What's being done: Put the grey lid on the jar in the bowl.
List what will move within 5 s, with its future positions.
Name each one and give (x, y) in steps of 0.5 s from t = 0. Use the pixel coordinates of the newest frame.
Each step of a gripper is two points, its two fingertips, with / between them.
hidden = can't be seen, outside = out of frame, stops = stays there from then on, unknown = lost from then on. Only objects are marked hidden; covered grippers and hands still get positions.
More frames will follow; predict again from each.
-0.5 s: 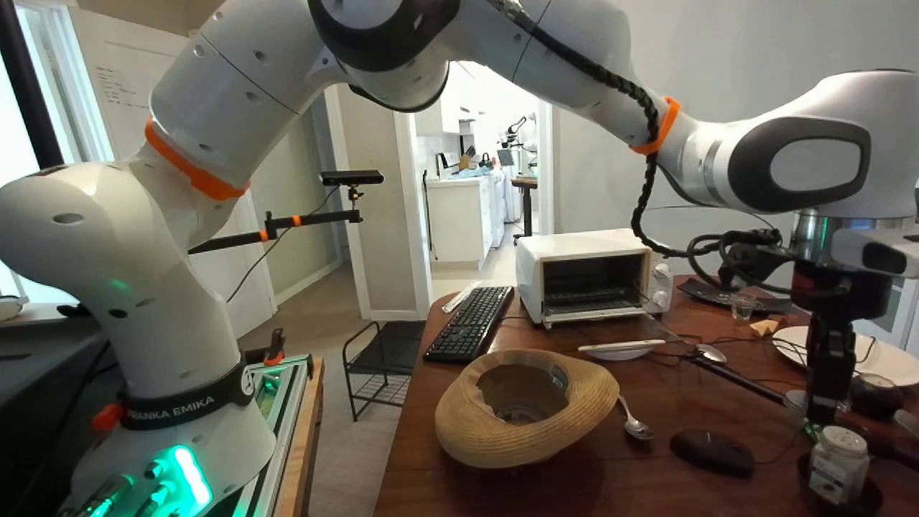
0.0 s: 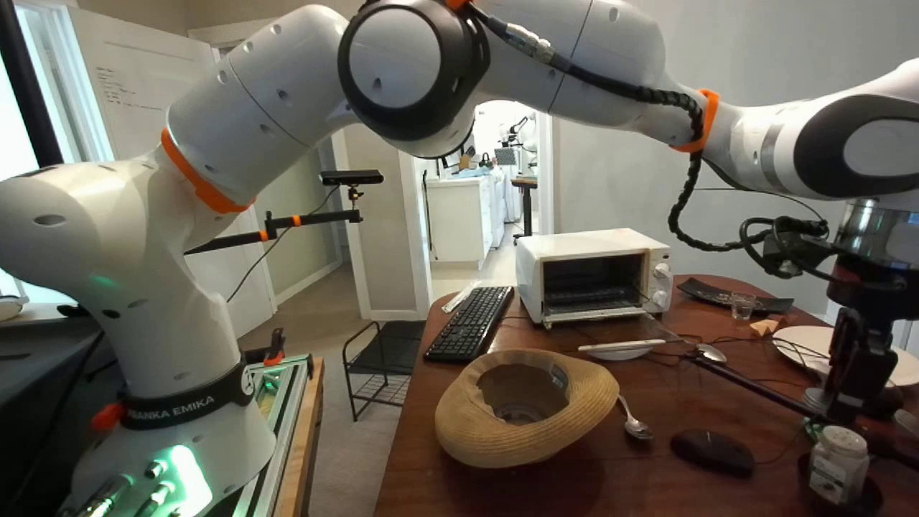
grey lid: (829, 401) (837, 412) (846, 424) (849, 427) (850, 429) (849, 428) (850, 424) (847, 426) (847, 431) (842, 438) (847, 441)
gripper: (843, 421)/(837, 403) (847, 439)/(840, 419) (864, 445)/(855, 424) (865, 449)/(856, 427) (867, 449)/(858, 427) (865, 448)/(857, 426) (867, 445)/(859, 423) (861, 449)/(854, 427) (861, 453)/(854, 431) (854, 460)/(849, 439) (855, 462)/(850, 441)

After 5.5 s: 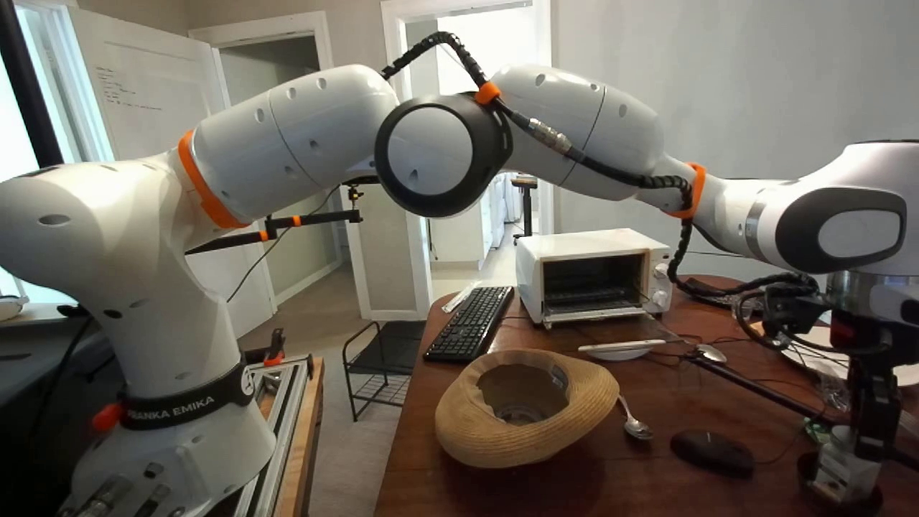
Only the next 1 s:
grey lid: (854, 439) (849, 437) (829, 434)
white labelled jar: (846, 470) (843, 467) (826, 463)
gripper: (871, 460)/(865, 438) (862, 457)/(859, 436) (830, 450)/(836, 431)

